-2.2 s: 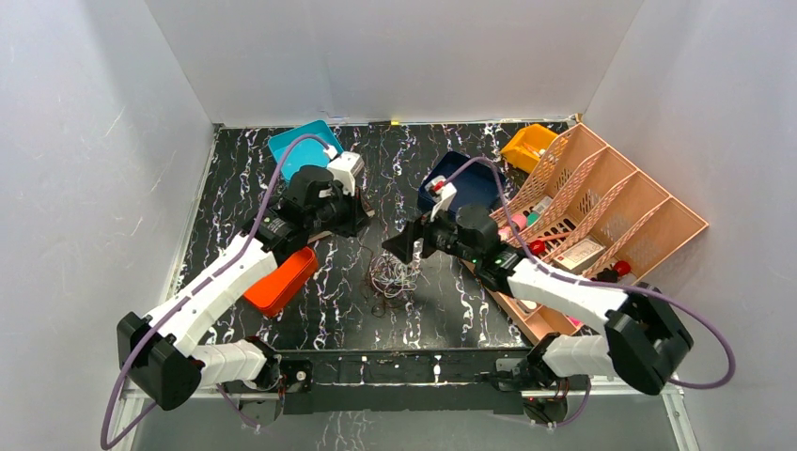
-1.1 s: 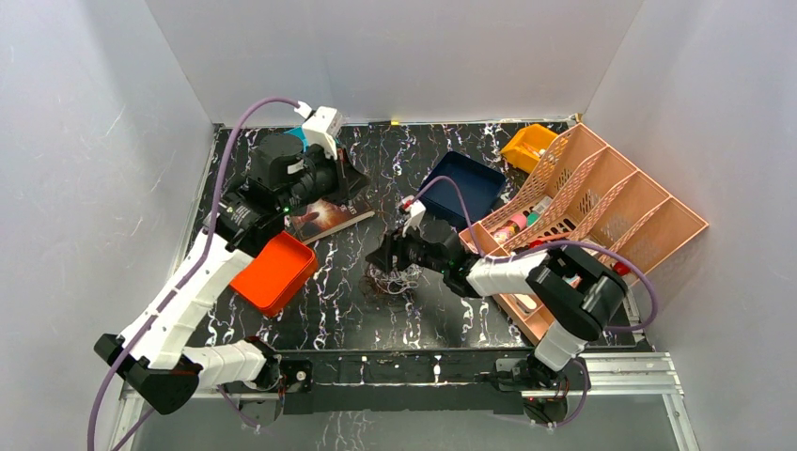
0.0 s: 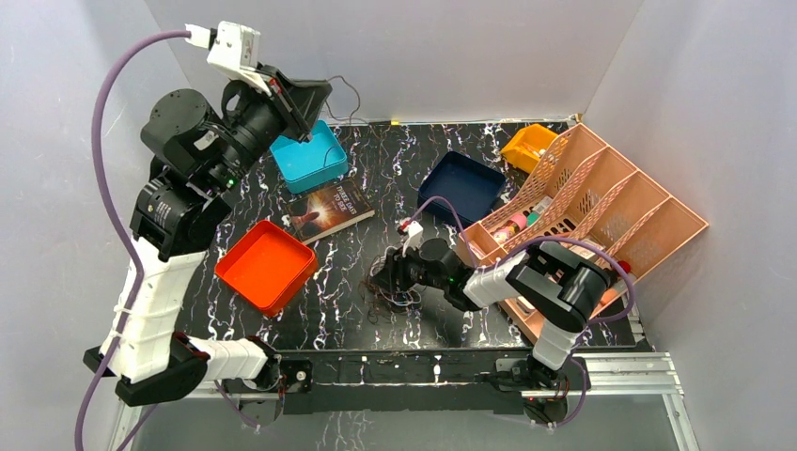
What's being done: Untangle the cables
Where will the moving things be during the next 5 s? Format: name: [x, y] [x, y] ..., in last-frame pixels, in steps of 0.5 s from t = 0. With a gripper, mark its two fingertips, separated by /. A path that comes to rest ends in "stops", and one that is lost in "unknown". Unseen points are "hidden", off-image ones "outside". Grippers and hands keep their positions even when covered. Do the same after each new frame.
thin brown cable: [347, 116] [352, 113] [363, 133] [379, 152] [398, 170] [433, 153] [453, 153] [455, 178] [457, 186] stops
robot's left gripper: [328, 83]/[330, 83] [332, 78]/[335, 79] [338, 107]/[341, 108] [350, 124]/[353, 125] [389, 133]/[391, 133] [427, 121]/[429, 122] [447, 119]/[449, 120] [453, 160]/[454, 160] [454, 166]/[460, 168] [441, 159]/[457, 164] [385, 161]/[410, 166]
robot's right gripper: [370, 279]/[381, 272] [373, 276]/[387, 265] [393, 257]/[413, 242] [430, 236]/[458, 226] [449, 226]/[479, 216] [452, 232]/[481, 221] [458, 235]/[488, 225] [467, 239]/[496, 229] [469, 241]/[499, 232] [468, 240]/[499, 231] [464, 198]/[500, 201]

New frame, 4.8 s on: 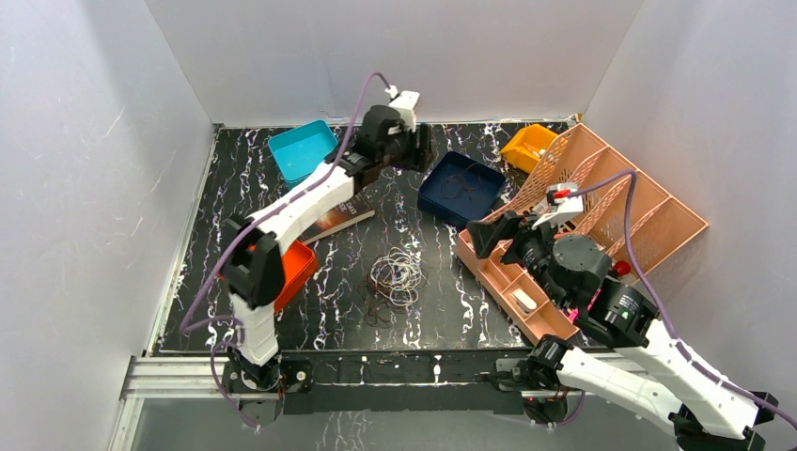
white cable: [396, 275] [396, 275] [396, 275] [396, 275] [396, 275] [396, 275] [396, 275] [396, 274] [395, 270] [394, 262] [394, 258]
thin brown cable: [377, 290] [377, 290] [377, 290] [377, 290] [377, 290] [377, 290] [377, 289] [377, 287] [375, 280] [372, 269] [373, 261]
thin dark cable: [382, 293] [382, 293] [382, 293] [382, 293] [382, 293] [382, 293] [382, 292] [382, 291] [380, 285] [377, 275] [379, 271]
thin dark cable: [379, 304] [379, 304] [379, 304] [379, 304] [379, 304] [379, 304] [379, 303] [379, 302] [376, 295] [373, 285] [375, 280]
robot's left gripper: [413, 153]/[434, 158] [345, 191]/[378, 194] [324, 237]/[361, 235] [334, 261]/[370, 260] [335, 272]/[371, 271] [356, 266]/[379, 266] [370, 259]/[383, 260] [376, 260]/[385, 261] [382, 250]/[385, 250] [376, 225]/[379, 226] [385, 217]/[388, 218]
robot's right gripper: [468, 222]/[503, 219] [446, 163]/[483, 173] [425, 131]/[462, 145] [419, 132]/[455, 146] [410, 164]/[446, 172] [434, 192]/[469, 199] [442, 200]/[476, 208] [445, 199]/[478, 207] [441, 210]/[475, 216] [430, 232]/[461, 227] [405, 238]/[431, 227]

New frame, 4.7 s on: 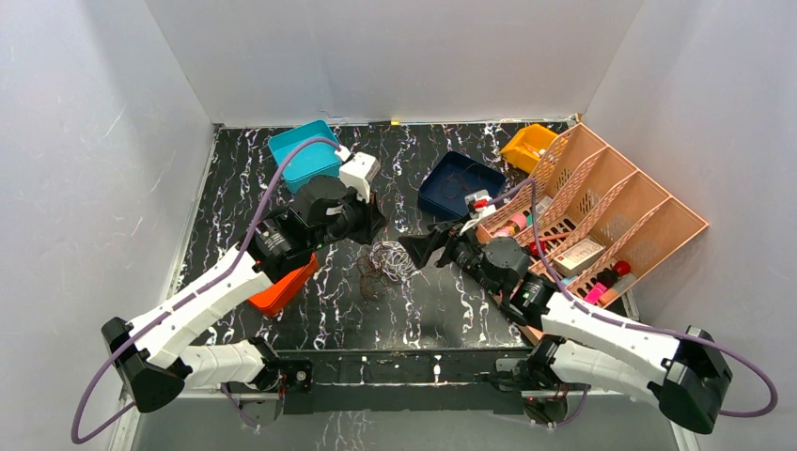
thin brown cable: [371, 264] [375, 259] [378, 254] [382, 243] [376, 192] [369, 123] [371, 83] [360, 48] [354, 47] [343, 58] [329, 69]
thin dark cable: [376, 272] [382, 270] [387, 268] [391, 277] [391, 284] [391, 289] [391, 291] [392, 293] [392, 295] [391, 292] [390, 289]
thin dark cable: [371, 280] [377, 279] [383, 278] [385, 287] [386, 293] [388, 298] stops
robot's left gripper: [386, 219]/[389, 220] [388, 219]/[390, 220] [389, 207]/[392, 208] [385, 182]/[387, 183] [378, 132]/[381, 133] [356, 80]/[359, 81] [353, 37]/[357, 38] outside outside outside outside
robot's right gripper: [400, 236]/[427, 225] [387, 236]/[412, 224] [369, 234]/[385, 223] [364, 241]/[374, 232] [372, 265]/[381, 257] [373, 278]/[381, 270] [372, 282]/[382, 274] [375, 291]/[385, 282] [375, 295]/[387, 284] [375, 293]/[388, 280] [387, 272]/[405, 253]

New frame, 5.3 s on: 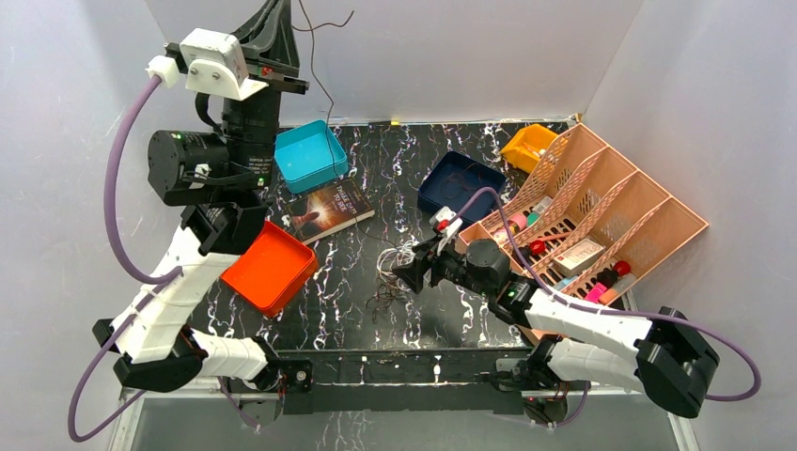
thin brown cable: [321, 75] [310, 101] [298, 127] [299, 144] [308, 153] hidden [394, 174] [437, 180] [451, 185] stops
thin dark cable: [390, 287] [392, 269] [395, 251] [397, 219] [401, 185] [423, 141] [452, 129] [474, 121] [476, 124] [474, 139] [474, 150]
robot's left gripper: outside outside [273, 68]/[278, 69] [277, 130]/[281, 130] [290, 142]/[293, 142] [363, 157]/[366, 158] [420, 139]/[423, 139] [439, 164]/[441, 165] [445, 170]/[446, 171] [442, 181]/[446, 182] [438, 166]/[451, 171]
robot's right gripper: [393, 268]/[411, 249] [398, 270]/[405, 263] [391, 233]/[391, 233] [377, 160]/[377, 160] [391, 146]/[391, 146] [438, 132]/[438, 132] [490, 106]/[490, 106] [485, 112]/[485, 112] [475, 126]/[475, 126] [472, 136]/[472, 136] [473, 139]/[473, 139]

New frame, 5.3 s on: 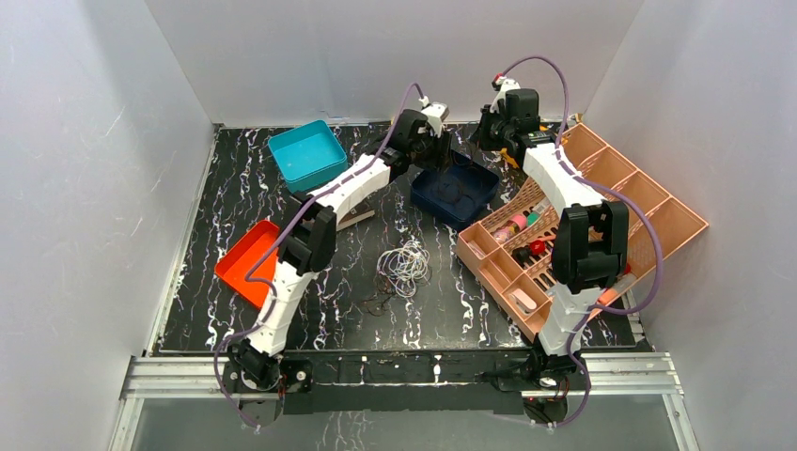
thin dark cable: [473, 152] [466, 166] [460, 179] [455, 187] stops
robot's left gripper: [437, 159]/[452, 164] [400, 161]/[420, 168] [358, 170]/[382, 178] stops
robot's right gripper: [473, 139]/[473, 139] [469, 146]/[469, 146] [448, 168]/[448, 168] [448, 186]/[448, 186] [448, 166]/[460, 164] [465, 167]/[478, 166] [469, 182]/[483, 181] [469, 193]/[475, 193] [464, 182]/[477, 181] [470, 174]/[487, 168] [465, 189]/[481, 180]

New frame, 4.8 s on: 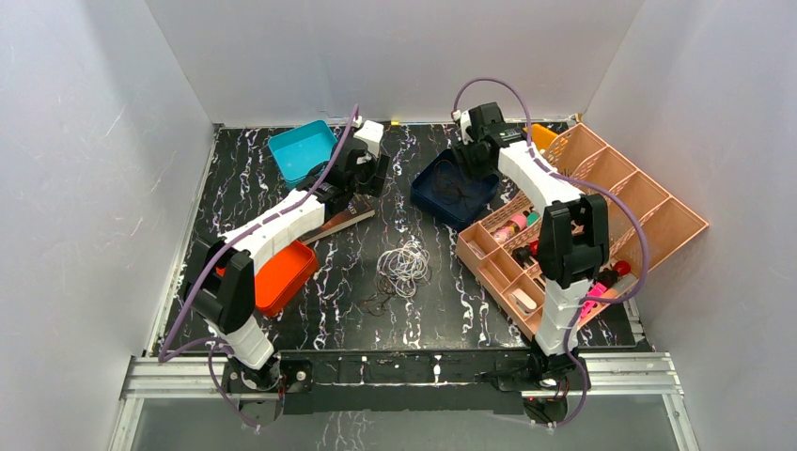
robot's right gripper: [468, 179]/[486, 171] [467, 190]/[481, 181] [468, 182]/[470, 182] [459, 187]/[459, 187] [459, 193]/[459, 193] [455, 180]/[467, 177] [459, 173]/[465, 172] [459, 180]/[459, 180] [461, 195]/[461, 195] [460, 196]/[460, 196] [458, 187]/[461, 187]

